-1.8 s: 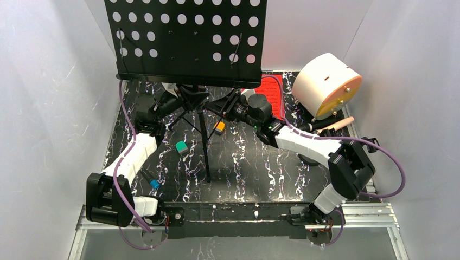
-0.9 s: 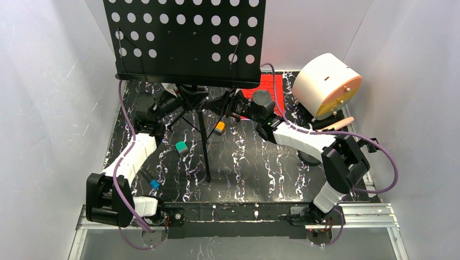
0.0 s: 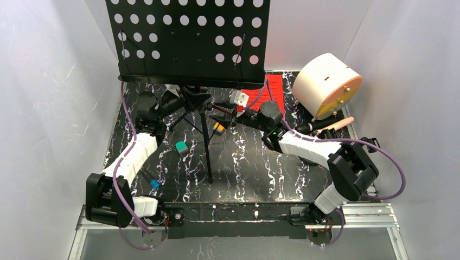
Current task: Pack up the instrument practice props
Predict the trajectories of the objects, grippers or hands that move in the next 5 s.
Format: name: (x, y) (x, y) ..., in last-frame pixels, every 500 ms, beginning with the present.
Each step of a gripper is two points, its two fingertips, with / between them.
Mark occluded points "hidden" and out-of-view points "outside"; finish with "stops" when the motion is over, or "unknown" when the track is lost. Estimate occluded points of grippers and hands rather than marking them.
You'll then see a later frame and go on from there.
right gripper: (209, 117)/(213, 104) (209, 114)/(213, 105) (209, 112)/(212, 105) (208, 111)/(211, 105) (207, 112)/(211, 104) (206, 113)/(211, 103) (206, 113)/(211, 103) (206, 109)/(211, 102) stops

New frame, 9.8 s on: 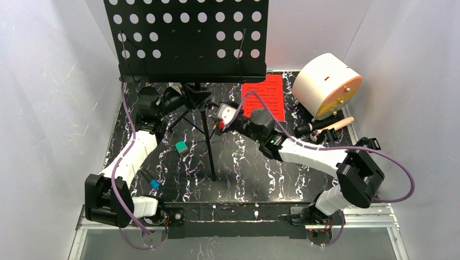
right gripper: (210, 116)/(218, 103) (211, 111)/(215, 105) (207, 106)/(210, 103) (207, 105)/(210, 102) (207, 107)/(210, 103) (207, 114)/(210, 108) (211, 125)/(216, 118) (214, 109)/(222, 98) (208, 109)/(212, 105) stops

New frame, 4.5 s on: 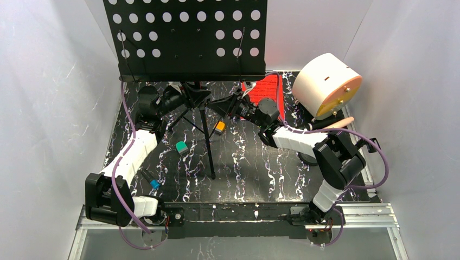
right gripper: (206, 106)/(210, 103) (206, 107)/(210, 103) (207, 105)/(211, 99) (206, 105)/(209, 98) (203, 103)/(206, 98) (204, 103)/(208, 98) (206, 115)/(209, 108) (208, 124)/(211, 115) (211, 109)/(216, 102) (208, 102)/(212, 100) (207, 100)/(211, 98)

